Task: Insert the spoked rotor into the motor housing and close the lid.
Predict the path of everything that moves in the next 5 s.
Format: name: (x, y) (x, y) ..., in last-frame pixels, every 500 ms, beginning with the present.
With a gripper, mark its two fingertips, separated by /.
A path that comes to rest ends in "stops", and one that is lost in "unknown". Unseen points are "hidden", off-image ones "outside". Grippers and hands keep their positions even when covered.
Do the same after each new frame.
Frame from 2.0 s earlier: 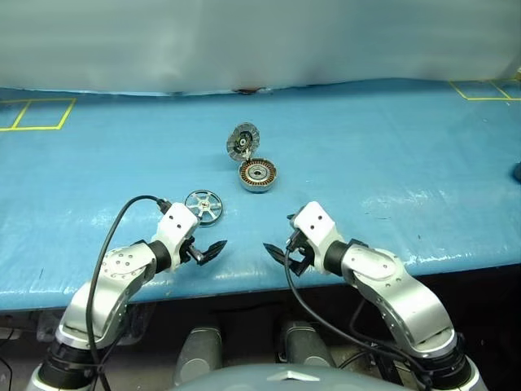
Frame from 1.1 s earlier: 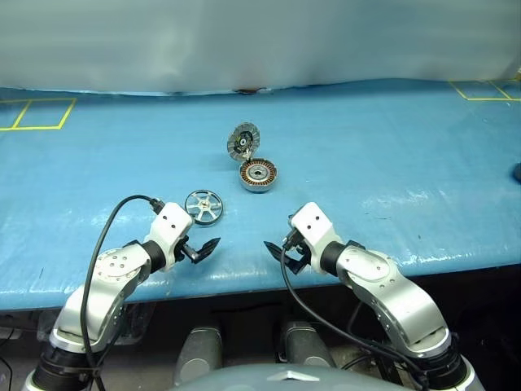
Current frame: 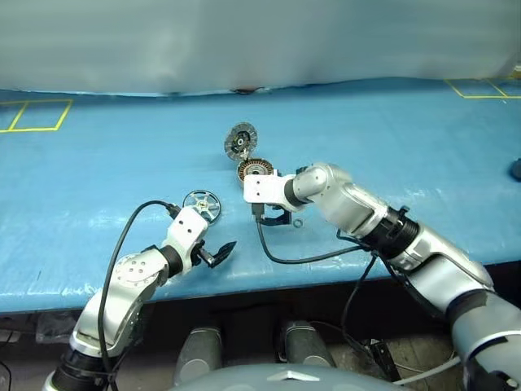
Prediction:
motor housing with lid: (248, 159) (247, 159) (246, 160) (246, 160) (246, 160) (245, 160) (243, 160) (246, 192) stops
left gripper: (237, 241)/(208, 222) (239, 246)/(211, 226) (239, 248)/(212, 226) (239, 250)/(211, 229) (239, 251)/(211, 230) (239, 250)/(210, 230) (239, 249)/(210, 230) (243, 248)/(215, 227) (244, 248)/(217, 227) (246, 248)/(219, 226) (249, 245)/(222, 220)
right gripper: (257, 220)/(265, 182) (257, 206)/(263, 171) (256, 193)/(260, 160) (252, 200)/(256, 167) (258, 200)/(260, 167) (252, 191)/(255, 170) (248, 187)/(251, 173) (254, 220)/(256, 207) (254, 228)/(256, 211) (251, 229)/(260, 197) (257, 195)/(287, 176)

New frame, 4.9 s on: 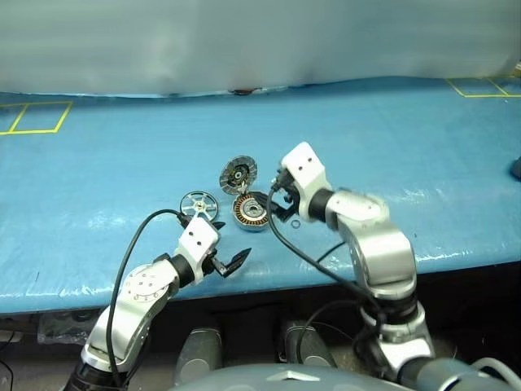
left gripper: (252, 248)/(225, 223) (238, 229)/(210, 206) (234, 238)/(206, 216) (235, 244)/(207, 222) (235, 243)/(207, 222) (234, 242)/(206, 222) (232, 242)/(204, 223) stops
right gripper: (252, 192)/(282, 172) (277, 206)/(309, 195) (277, 221)/(308, 212) (281, 225)/(299, 220) (287, 224)/(295, 221) (283, 211)/(289, 208) (266, 203)/(271, 200) (252, 204)/(258, 201) (251, 208)/(255, 205) stops

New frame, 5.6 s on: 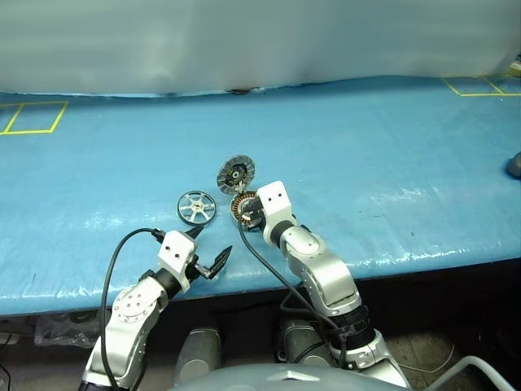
right gripper: (252, 209)/(256, 206) (252, 209)/(256, 206) (252, 209)/(256, 206) (252, 209)/(256, 206) (252, 209)/(256, 206) (250, 209)/(255, 206) (251, 209)/(256, 206) (251, 209)/(256, 206) (247, 207)/(262, 197) (233, 211)/(257, 191) (234, 211)/(259, 192)

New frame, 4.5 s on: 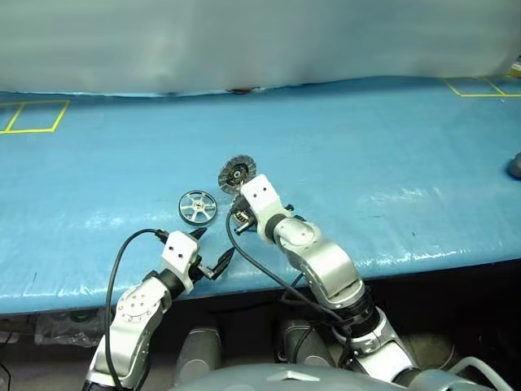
right gripper: (233, 211)/(257, 191) (234, 211)/(259, 192) (239, 207)/(265, 189) (241, 209)/(268, 192) (244, 211)/(270, 194) (243, 212)/(270, 195) (251, 207)/(266, 198) (257, 206)/(265, 201) (255, 204)/(260, 200) (248, 206)/(254, 203) (252, 209)/(257, 206)

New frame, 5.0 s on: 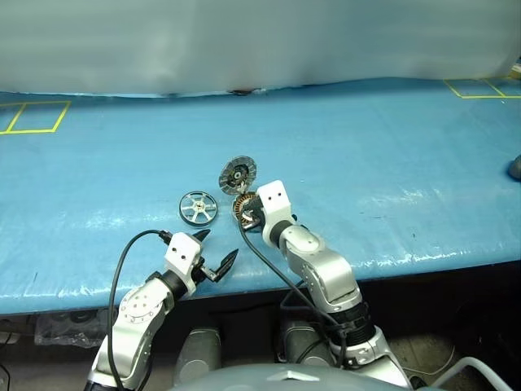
left gripper: (239, 248)/(211, 229) (240, 249)/(212, 229) (240, 248)/(212, 228) (241, 244)/(213, 225) (217, 193)/(183, 176) (212, 194)/(182, 176) (200, 197)/(177, 175) (184, 211)/(179, 173) (190, 214)/(200, 183) (188, 217)/(198, 184) (190, 219)/(196, 187)
right gripper: (252, 209)/(257, 206) (259, 209)/(265, 205) (266, 208)/(274, 204) (267, 204)/(274, 201) (265, 204)/(273, 200) (260, 205)/(266, 201) (255, 204)/(261, 200) (260, 205)/(266, 202) (261, 206)/(268, 203) stops

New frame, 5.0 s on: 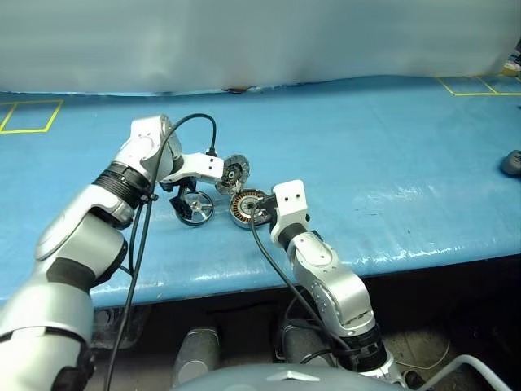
left gripper: (190, 219)/(196, 187) (193, 217)/(195, 197) (195, 215)/(196, 203) (190, 212)/(192, 202) (183, 214)/(186, 203) (190, 213)/(190, 204) (186, 213)/(188, 204) (191, 212)/(192, 203) (192, 215)/(194, 206) (192, 218)/(193, 209) (192, 221)/(193, 212)

